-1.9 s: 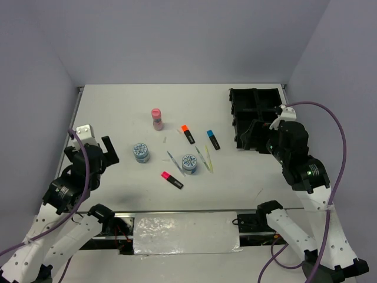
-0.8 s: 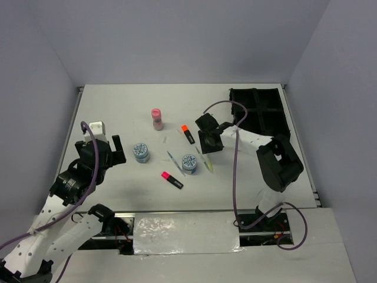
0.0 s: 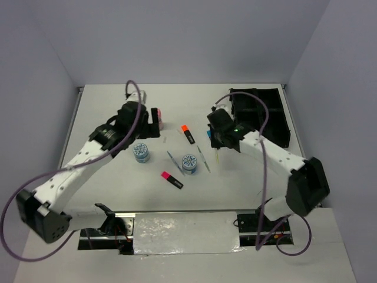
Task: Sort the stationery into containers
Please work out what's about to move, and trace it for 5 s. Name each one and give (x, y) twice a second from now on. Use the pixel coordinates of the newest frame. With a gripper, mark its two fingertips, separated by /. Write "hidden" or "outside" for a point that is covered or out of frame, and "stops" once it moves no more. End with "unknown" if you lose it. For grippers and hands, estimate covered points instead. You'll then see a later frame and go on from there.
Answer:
yellow pen: (216, 148) (227, 155) (230, 159) (229, 162) (227, 166) (227, 166) (227, 166) (215, 165) (202, 167) (199, 166) (197, 163)
clear pen cap: (164, 140) (164, 140) (164, 140) (164, 140) (164, 140) hidden hidden hidden (190, 127) (192, 130) (194, 132)
robot's left gripper: (136, 129)/(157, 128) (157, 137)/(171, 138) (157, 138)/(170, 139) (160, 137)/(169, 138) (164, 137)/(167, 137) (160, 139)/(167, 139) (163, 140)/(164, 140) (169, 137)/(169, 137) (189, 127)/(189, 127) (193, 130)/(193, 130) (195, 133)/(195, 133)
robot's right gripper: (215, 143)/(215, 143) (231, 142)/(231, 142) (230, 152)/(230, 152) (228, 156)/(228, 156) (226, 157)/(226, 157) (225, 157)/(225, 157) (225, 158)/(225, 158) (212, 158)/(212, 158) (200, 159)/(200, 159) (197, 159)/(197, 159) (196, 157)/(196, 157)

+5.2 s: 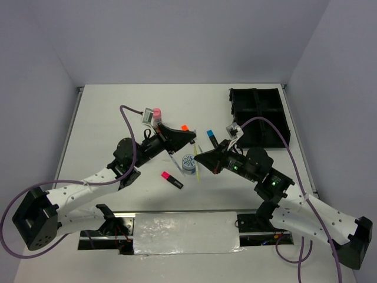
yellow pen: (196, 162) (196, 161) (196, 160) (196, 160) (196, 159) (197, 158) (196, 154) (196, 150) stops
robot's left gripper: (195, 134)/(195, 134) (195, 135)/(195, 135) (196, 135)/(196, 135) (196, 135)/(196, 135) (195, 134)/(195, 134) (195, 134)/(195, 134) (195, 135)/(195, 135) (195, 136)/(198, 139) (197, 137)/(198, 138) (196, 139)/(197, 140) (194, 132)/(200, 141)
robot's right gripper: (195, 156)/(195, 156) (195, 155)/(195, 155) (195, 154)/(195, 154) (195, 154)/(195, 154) (196, 153)/(196, 153) (196, 150)/(196, 150) (195, 147)/(195, 147) (195, 143)/(195, 143) (192, 145)/(195, 142) (186, 154)/(189, 149) (187, 153)/(188, 151)

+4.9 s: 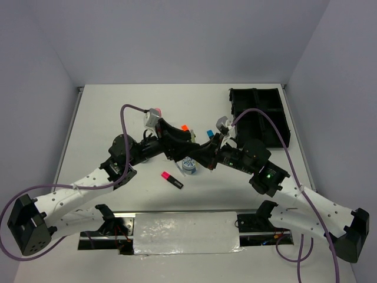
yellow pen: (194, 150) (194, 150) (194, 150) (191, 144) (199, 142) (243, 126) (246, 129) stops
green pen: (205, 159) (205, 159) (205, 159) (205, 159) (205, 159) (205, 159) (205, 159) (205, 159) (206, 156) (207, 149) (209, 143)
robot's left gripper: (195, 135)/(199, 144) (190, 123)/(196, 131) (194, 130)/(195, 130) (191, 121)/(192, 121) (182, 118)/(198, 122) (144, 126)/(166, 124) (146, 152)/(167, 154) (143, 153)/(164, 154) (130, 152)/(152, 150) (133, 154)/(154, 153) (146, 158)/(166, 157)
robot's right gripper: (187, 152)/(188, 151) (187, 153)/(188, 152) (186, 153)/(187, 152) (183, 143)/(184, 142) (189, 148)/(191, 147) (244, 125)/(245, 126) (247, 122)/(252, 123) (239, 116)/(252, 119) (203, 150)/(211, 147) (203, 158)/(207, 157) (207, 150)/(207, 150)

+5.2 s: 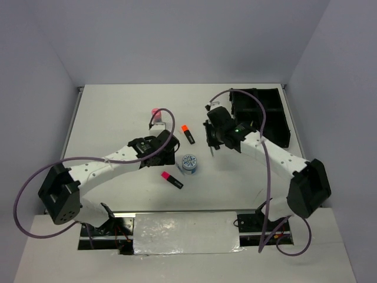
green pen: (209, 141) (217, 144) (223, 148) (222, 150) (221, 151) stops
robot's left gripper: (150, 160)/(169, 159) (167, 125)/(182, 124) (168, 133)/(177, 129) (171, 134)/(180, 130) (175, 131)/(185, 127) (176, 125)/(186, 121) (175, 126)/(184, 123) (175, 129)/(183, 126) (176, 131)/(183, 128) (181, 133)/(184, 131) (180, 132)/(185, 130)
robot's right gripper: (209, 140)/(209, 140) (222, 146)/(222, 146) (223, 148)/(223, 148) (222, 150)/(222, 150) (222, 151)/(222, 151) (221, 151)/(221, 151) stops

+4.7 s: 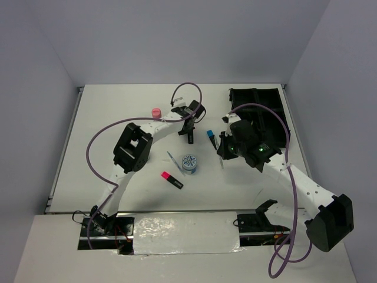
green pen: (220, 152) (219, 153) (216, 153) (210, 147) (188, 161) (179, 163) (177, 160) (177, 158) (177, 155) (173, 146) (174, 143)
clear pen cap: hidden hidden hidden hidden (176, 123) (174, 127) (174, 131) (174, 131) (174, 132) (171, 125) (172, 123)
robot's left gripper: (181, 133)/(184, 131) (179, 131)/(183, 129) (181, 132)/(182, 131) (187, 117)/(188, 117) (179, 118)/(179, 118) (172, 130)/(172, 131) (174, 132)/(174, 133) (175, 133)/(175, 134) (174, 134)/(175, 135) (174, 130)/(176, 135) (176, 131)/(177, 132)
robot's right gripper: (219, 152)/(219, 152) (218, 152)/(218, 152) (217, 153)/(217, 153) (209, 147)/(209, 147) (187, 163)/(187, 163) (179, 161)/(179, 161) (176, 159)/(176, 159) (176, 158)/(176, 158) (176, 153)/(176, 153) (172, 143)/(172, 143) (170, 146)/(173, 141)

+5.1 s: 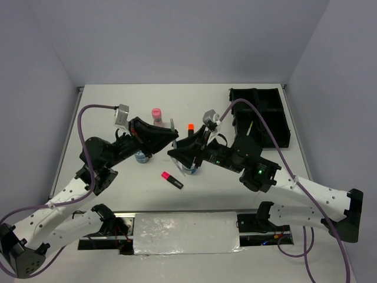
green pen: (174, 143) (174, 144) (175, 145) (176, 147) (174, 142) (203, 127) (242, 114) (247, 124) (246, 131) hidden (246, 132)
clear pen cap: (172, 123) (171, 124) hidden hidden hidden hidden (240, 100) hidden hidden hidden (250, 123)
robot's left gripper: (177, 132)/(177, 133) (175, 124)/(180, 138) (175, 112)/(182, 122) (178, 123)/(179, 123) (173, 114)/(173, 115) (150, 94)/(172, 91) (142, 140)/(163, 141) (142, 160)/(162, 162) (142, 162)/(162, 164) (134, 159)/(155, 156) (115, 159)/(136, 152)
robot's right gripper: (167, 151)/(171, 144) (166, 152)/(167, 151) (167, 153)/(167, 152) (169, 153)/(170, 151) (167, 146)/(168, 145) (196, 139)/(197, 138) (248, 127)/(249, 127) (249, 126)/(250, 126) (242, 124)/(252, 127) (204, 122)/(217, 119) (174, 153)/(179, 149)

